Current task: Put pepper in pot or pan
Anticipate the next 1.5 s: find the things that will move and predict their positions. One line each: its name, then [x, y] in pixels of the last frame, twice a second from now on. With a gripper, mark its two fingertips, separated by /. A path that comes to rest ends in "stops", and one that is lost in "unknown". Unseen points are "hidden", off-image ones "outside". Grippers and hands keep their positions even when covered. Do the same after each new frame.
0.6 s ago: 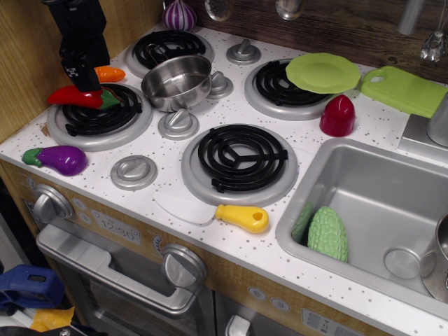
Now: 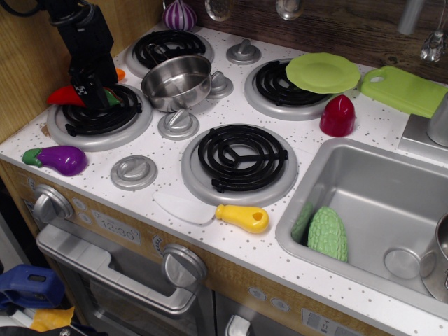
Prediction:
red chili pepper: [85, 97] [83, 97] [96, 85] [126, 59]
black robot gripper: [99, 109]/[109, 89] [103, 115]/[112, 97] [118, 100]/[124, 87] [148, 73]/[154, 60]

